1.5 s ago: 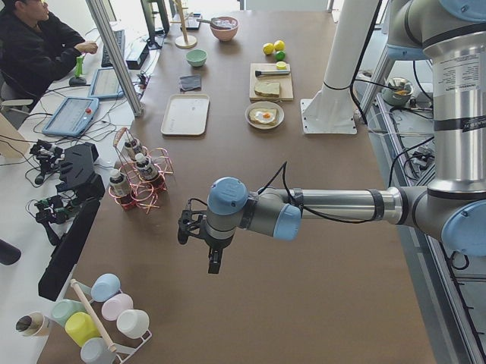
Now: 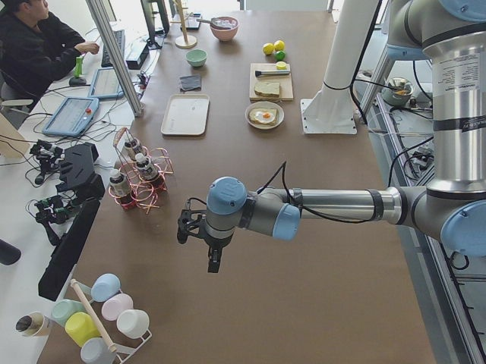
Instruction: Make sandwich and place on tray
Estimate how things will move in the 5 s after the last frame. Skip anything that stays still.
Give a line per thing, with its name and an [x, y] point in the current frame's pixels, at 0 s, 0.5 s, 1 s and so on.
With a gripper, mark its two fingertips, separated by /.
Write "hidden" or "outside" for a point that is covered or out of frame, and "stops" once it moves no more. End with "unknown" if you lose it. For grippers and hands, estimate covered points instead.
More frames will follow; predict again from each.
robot's left gripper: [212, 267]/[215, 239] [213, 268]/[217, 240] [213, 267]/[217, 240] [212, 266]/[216, 239] [212, 265]/[216, 237] [212, 261]/[216, 234] [210, 258]/[214, 231] [201, 236]/[208, 212] [198, 193]/[202, 171] [198, 163]/[199, 142] [223, 136]/[221, 117]
robot's right gripper: [239, 3]/outside [239, 4]/outside [240, 4]/outside [241, 4]/outside [241, 4]/outside [241, 4]/outside [239, 3]/outside [234, 5]/outside [225, 9]/[223, 3] [222, 26]/[222, 23] [231, 41]/[231, 38]

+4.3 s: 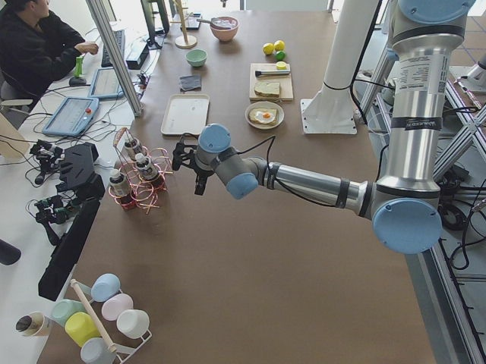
robot's left gripper: [197, 175]/[200, 154] [206, 148]/[205, 128] [240, 126]/[239, 108] [258, 110]/[257, 92] [261, 102]/[259, 84] stops
robot's right gripper: [222, 17]/[220, 13] [225, 34]/[226, 31] [237, 47]/[238, 45] [245, 54]/[245, 52] [253, 66]/[252, 62] [263, 77]/[261, 72] [265, 79]/[263, 75] [265, 81]/[263, 76] [265, 83]/[263, 77] [266, 85]/[264, 79] [268, 87]/[266, 82]

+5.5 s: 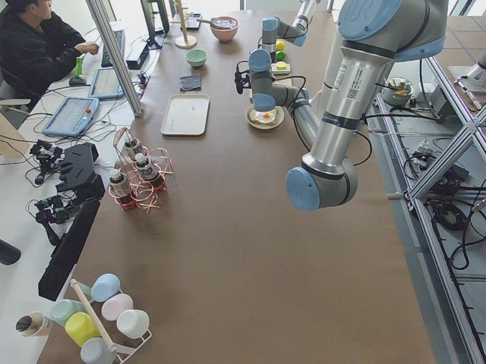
plain bread slice: hidden hidden hidden hidden hidden [254, 91] [255, 94] [258, 99] [259, 103] [259, 107] [260, 111]
robot's right gripper: [267, 87]/[267, 85] [266, 86]/[266, 85] [263, 80]/[263, 80] [258, 78]/[258, 77] [254, 79]/[254, 79] [251, 83]/[251, 83] [253, 89]/[253, 89] [260, 96]/[260, 96] [262, 101]/[262, 101] stops

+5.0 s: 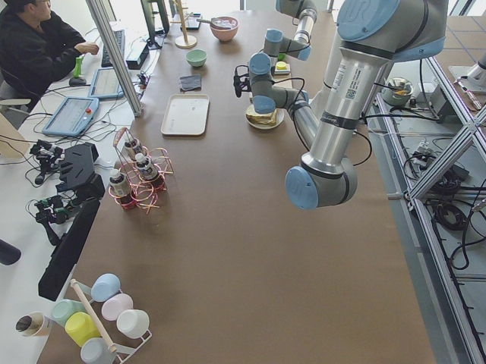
robot's left gripper: [257, 108]/[255, 90] [255, 114]/[253, 96] [258, 120]/[256, 103] [261, 122]/[260, 107] [262, 126]/[260, 114] [261, 130]/[260, 121] [264, 132]/[263, 124] [265, 132]/[264, 126] stops
robot's right gripper: [260, 104]/[259, 100] [255, 92]/[255, 88] [250, 72]/[251, 70] [252, 55]/[253, 56] [252, 48]/[253, 49] stops

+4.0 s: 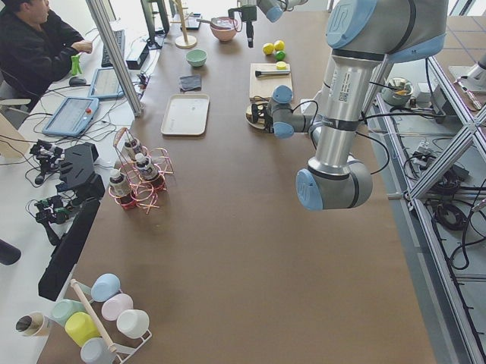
plain bread slice: [260, 111] [259, 110] [259, 109] [259, 108] [249, 101] [237, 97] [221, 96] [202, 96] [190, 100] [181, 106] [180, 108]
round white plate: [264, 115] [264, 115] [264, 114] [264, 113] [254, 106] [241, 101] [226, 99] [207, 99] [194, 103] [184, 109] [184, 111]
bread slice with fried egg: [264, 116] [263, 115] [263, 115] [263, 114] [253, 107] [240, 102] [225, 100] [206, 100] [193, 105] [184, 110] [183, 113]
robot's left gripper: [265, 131]/[265, 127] [265, 133]/[265, 129] [265, 130]/[265, 129] [265, 128]/[265, 128] [262, 121]/[262, 120] [246, 115]/[246, 114] [235, 114]/[235, 113] [219, 112]/[219, 111] [201, 117]/[201, 117] [194, 122]/[194, 122] [193, 122]/[192, 121]
robot's right gripper: [251, 49]/[251, 50] [251, 50]/[251, 51] [250, 50]/[251, 51] [250, 49]/[251, 50] [250, 48]/[251, 49] [246, 45]/[247, 46] [237, 44]/[237, 44] [226, 43]/[229, 43] [221, 42]/[224, 42] [216, 42]/[220, 41] [214, 41]/[218, 41]

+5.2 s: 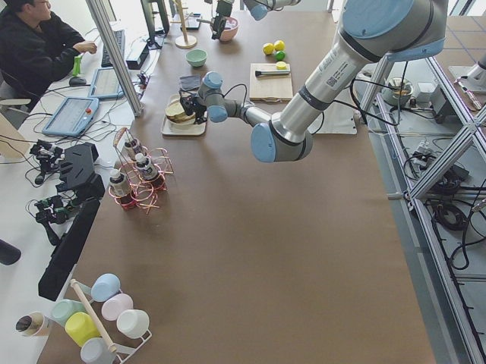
robot's left gripper: [194, 123]/[191, 119] [194, 127]/[187, 112] [198, 123]/[191, 107] [210, 130]/[204, 112] [210, 151]/[205, 133] [207, 190]/[207, 169] [213, 232]/[215, 206] [234, 253]/[235, 225] [241, 263]/[241, 234] stops
robot's right gripper: [214, 41]/[218, 41] [213, 40]/[217, 40] [210, 36]/[214, 36] [210, 27]/[214, 25] [222, 14]/[223, 7] outside outside [251, 1]/outside stops

